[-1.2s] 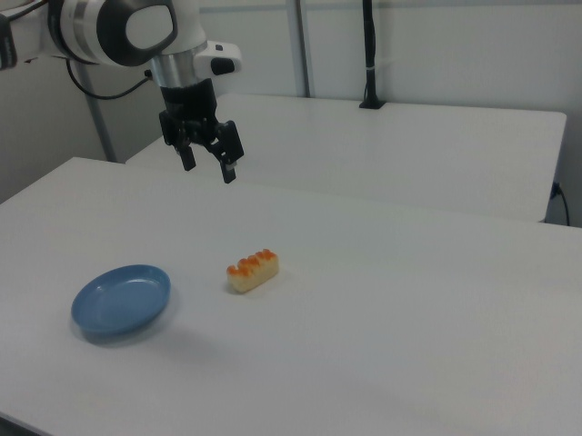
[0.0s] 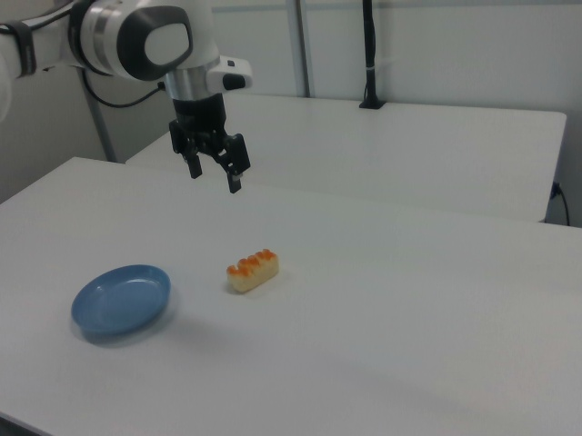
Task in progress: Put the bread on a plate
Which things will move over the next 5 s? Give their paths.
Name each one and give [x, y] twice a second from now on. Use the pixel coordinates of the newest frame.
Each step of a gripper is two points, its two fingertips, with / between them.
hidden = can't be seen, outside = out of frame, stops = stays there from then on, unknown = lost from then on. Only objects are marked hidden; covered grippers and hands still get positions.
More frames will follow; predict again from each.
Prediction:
toasted bread roll: [253, 271] [253, 271] [253, 271] [253, 271] [253, 271] [254, 271] [251, 269] [239, 261] [204, 266] [163, 276] [121, 286]
gripper: [234, 190]/[198, 177] [250, 229]/[222, 213] [238, 260]/[215, 243] [242, 262]/[219, 246] [247, 264]/[224, 247] [253, 261]/[230, 244] [262, 264]/[243, 251] [248, 257]/[246, 256] [210, 236]/[208, 235] [150, 251]/[149, 251] [112, 273]/[110, 273]

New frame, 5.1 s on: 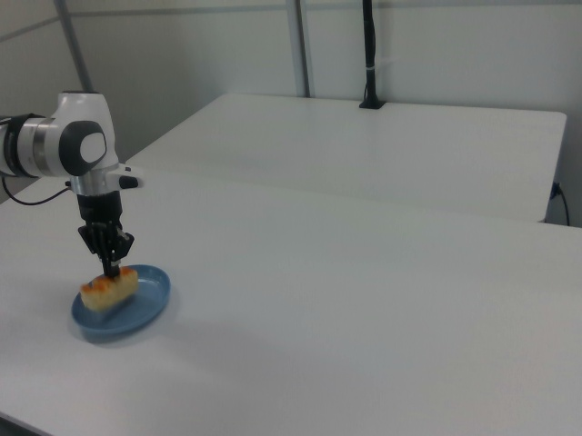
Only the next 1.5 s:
toasted bread roll: [109, 289] [109, 297] [108, 304] [108, 304]
gripper: [113, 276]/[110, 275] [130, 271]/[109, 262] [175, 239]/[145, 229] [229, 207]/[195, 197]

